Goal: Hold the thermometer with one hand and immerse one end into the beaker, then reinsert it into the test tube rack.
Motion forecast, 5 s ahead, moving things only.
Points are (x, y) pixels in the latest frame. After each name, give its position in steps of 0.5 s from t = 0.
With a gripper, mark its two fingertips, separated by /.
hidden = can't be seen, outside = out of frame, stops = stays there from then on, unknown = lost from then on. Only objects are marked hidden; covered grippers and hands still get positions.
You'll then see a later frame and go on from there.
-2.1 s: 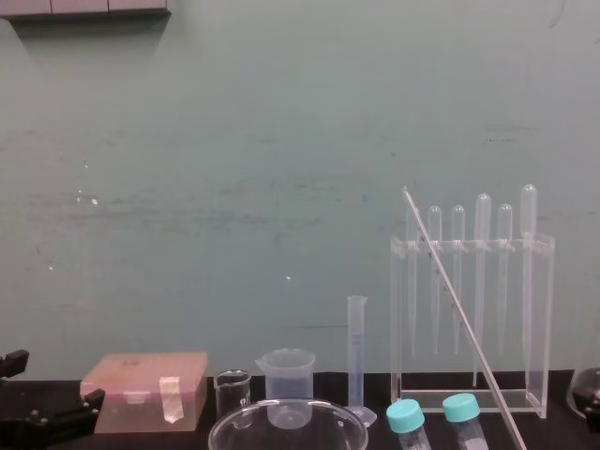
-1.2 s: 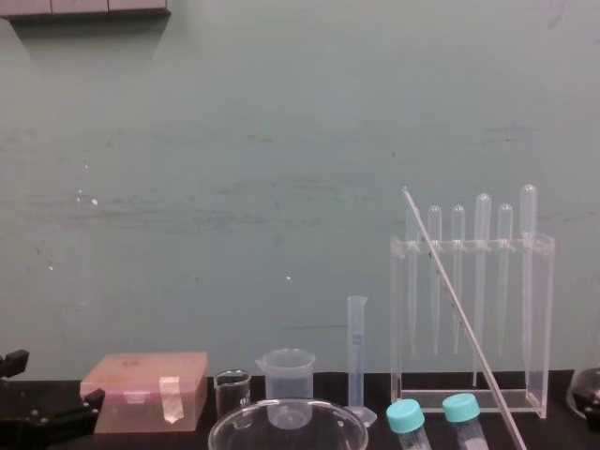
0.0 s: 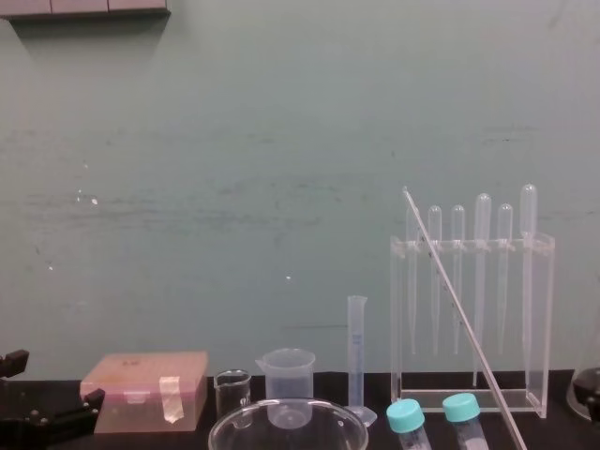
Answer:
glass thermometer: (468, 329) (468, 329) (468, 329) (468, 329) (468, 329) (466, 329) (464, 329) (467, 326) (486, 309) (514, 286) (523, 215)
right gripper: (577, 388)/(598, 370) (547, 298)/(596, 289) (442, 269)/(510, 265) (385, 275)/(454, 269) (383, 277)/(446, 271) (393, 276)/(437, 271) (403, 274)/(428, 270) (414, 265)/(424, 262) (433, 231)/(443, 227) (471, 200)/(481, 195) (483, 135)/(491, 131)

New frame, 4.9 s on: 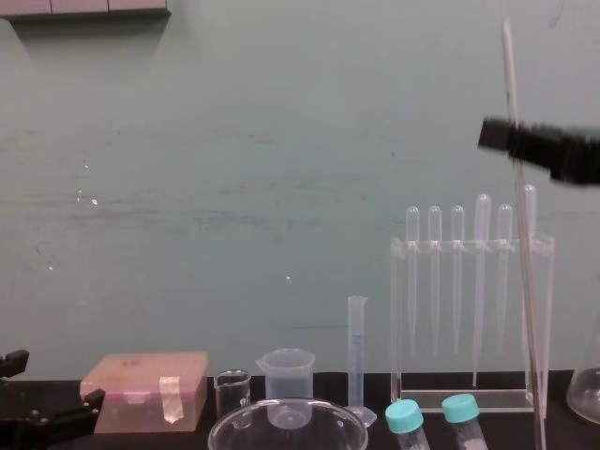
glass thermometer: (524, 244) (520, 98) (297, 112) (283, 183) (268, 254) (258, 310) (263, 308) (268, 307) (272, 308) stops
right gripper: (483, 135)/(491, 131) outside outside outside outside (213, 248)/(223, 242) (218, 246)/(229, 240) (223, 244)/(233, 238) stops

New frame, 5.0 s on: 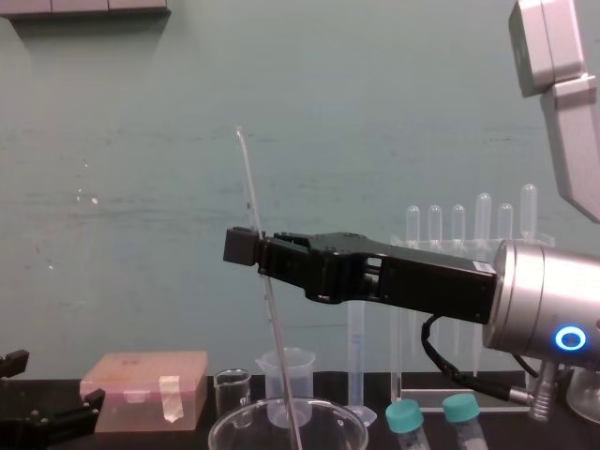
glass thermometer: (273, 308) (272, 306) (272, 303) (271, 303) (268, 305) (269, 305) (272, 291) (308, 224) (450, 148) (544, 148) (547, 230)
right gripper: (227, 247)/(237, 241) (226, 242)/(236, 236) (227, 238)/(237, 233) (226, 238)/(236, 233) (223, 241)/(233, 235) (224, 241)/(235, 236) (226, 218)/(236, 213) (232, 132)/(240, 128) outside outside (507, 101)/(515, 99)

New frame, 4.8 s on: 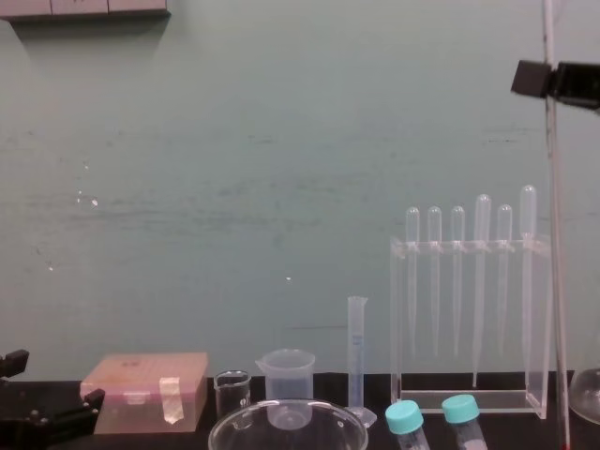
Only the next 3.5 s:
glass thermometer: (556, 216) (534, 251) (512, 286) (505, 309) (503, 313) (460, 327) (449, 331) (449, 331)
right gripper: (517, 78)/(525, 76) (492, 136)/(501, 134) (467, 194)/(476, 191) (457, 236)/(467, 232) (456, 244)/(466, 240) (444, 243)/(465, 235) (481, 213)/(520, 208) (512, 191)/(561, 188)

